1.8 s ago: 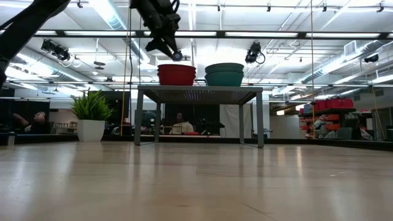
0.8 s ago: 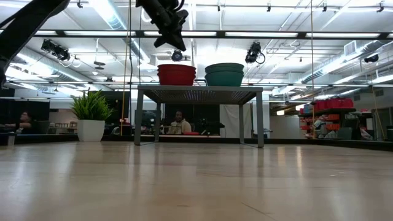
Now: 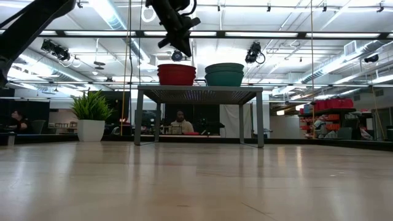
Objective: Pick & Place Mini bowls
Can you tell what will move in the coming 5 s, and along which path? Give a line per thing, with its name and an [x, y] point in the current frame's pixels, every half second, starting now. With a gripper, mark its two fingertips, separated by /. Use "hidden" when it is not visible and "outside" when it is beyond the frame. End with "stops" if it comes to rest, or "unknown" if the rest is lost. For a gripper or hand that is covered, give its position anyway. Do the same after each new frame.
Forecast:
robot's left gripper: [190, 55]/[190, 55] [191, 40]/[191, 40] [194, 33]/[194, 33] [197, 28]/[197, 28] [197, 23]/[197, 23] [198, 17]/[198, 17] [182, 35]/[182, 35] [176, 53]/[176, 53] [177, 62]/[177, 62] stops

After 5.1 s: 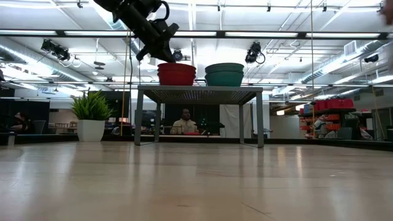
robot's left gripper: [174, 62]/[174, 62] [171, 65]/[171, 65] [171, 66]/[171, 66] [171, 67]/[171, 67] [177, 65]/[177, 65] [178, 66]/[178, 66] [178, 70]/[178, 70] [183, 54]/[183, 54] [179, 53]/[179, 53] [176, 52]/[176, 52] [173, 54]/[173, 54]

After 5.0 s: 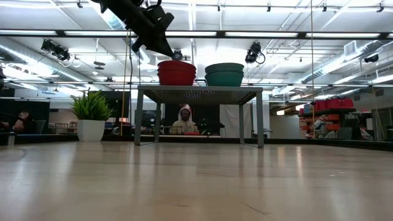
robot's left gripper: [173, 54]/[173, 54] [171, 55]/[171, 55] [169, 58]/[169, 58] [168, 60]/[168, 60] [165, 63]/[165, 63] [166, 61]/[166, 61] [167, 43]/[167, 43] [170, 22]/[170, 22] outside outside [109, 12]/[109, 12]

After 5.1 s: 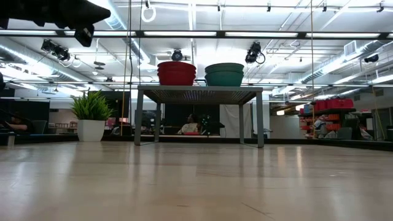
robot's left gripper: [109, 11]/[109, 11] [105, 12]/[105, 12] [101, 16]/[101, 16] [98, 16]/[98, 16] [95, 21]/[95, 21] [89, 34]/[89, 34] [93, 48]/[93, 48] [95, 49]/[94, 48] [95, 46]/[95, 45] stops

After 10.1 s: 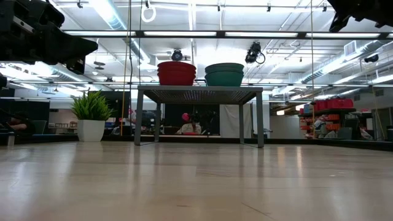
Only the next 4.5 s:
robot's right gripper: outside outside outside [317, 9]/[316, 10] [310, 34]/[309, 36] [310, 54]/[308, 55] stops

